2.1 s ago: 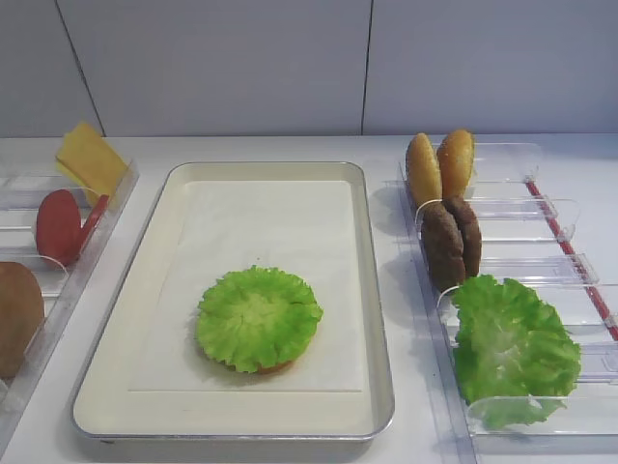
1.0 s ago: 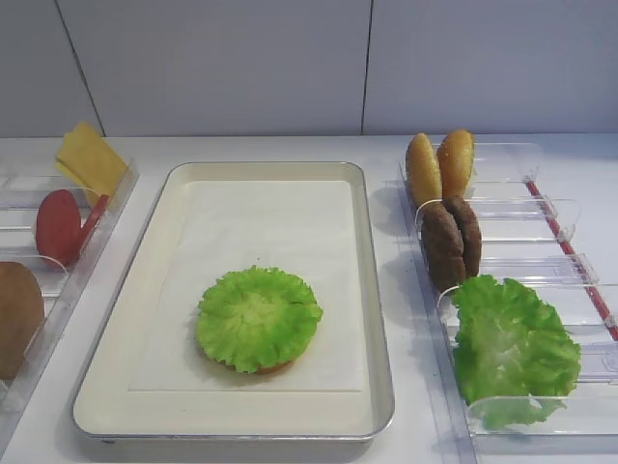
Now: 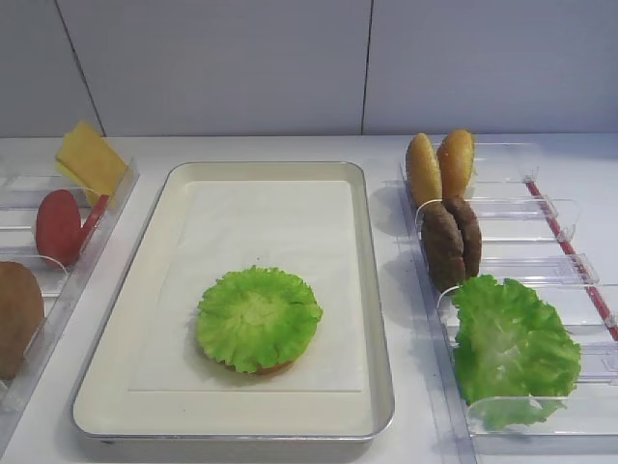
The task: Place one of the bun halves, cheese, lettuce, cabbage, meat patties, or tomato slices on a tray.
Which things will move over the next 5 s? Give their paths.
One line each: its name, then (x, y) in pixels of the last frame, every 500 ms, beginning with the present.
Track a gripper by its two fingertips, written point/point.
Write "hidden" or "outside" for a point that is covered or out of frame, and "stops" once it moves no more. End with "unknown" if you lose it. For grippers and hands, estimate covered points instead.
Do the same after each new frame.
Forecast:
red tomato slice: (90, 226) (90, 226) (90, 226) (90, 226) (90, 226) (88, 227) (82, 221) (78, 206) (101, 195) (165, 193) (215, 197)
robot's left gripper: outside (3, 186)/(40, 197) (71, 175)/(107, 187) (70, 199)/(105, 210) (79, 201)/(110, 212) (85, 210)/(107, 218) (72, 212)/(78, 215) (85, 213)/(91, 216) (80, 171)/(87, 174) (165, 174)/(171, 176) (211, 181)/(216, 181)

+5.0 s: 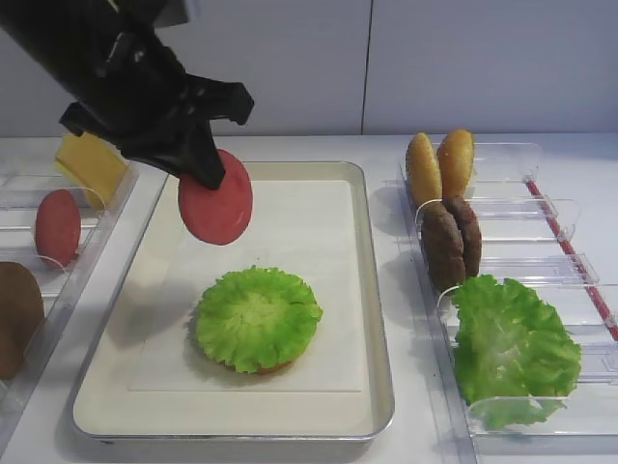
red tomato slice: (215, 197) (244, 235) (248, 274) (258, 297) (253, 303) (252, 302) (254, 298) (250, 307) (246, 314) stops
robot's left gripper: (211, 181)/(216, 181) (234, 224)/(238, 220) (235, 267)/(238, 264) (245, 287)/(248, 283) (240, 292)/(243, 289) (243, 289)/(247, 286) (241, 287)/(244, 284) (240, 288)/(243, 285) (228, 309)/(253, 282) (231, 298)/(257, 272) (212, 299)/(243, 280)

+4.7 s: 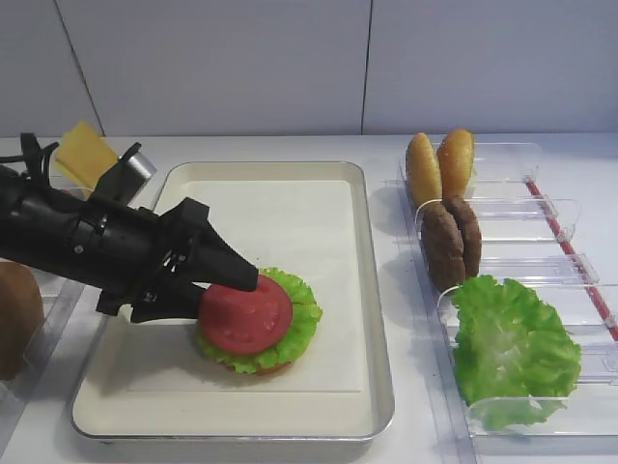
robot's left gripper: (223, 307)/(251, 284) (198, 291)/(230, 275) (144, 250)/(181, 245) (2, 193)/(51, 203) outside outside outside outside stops

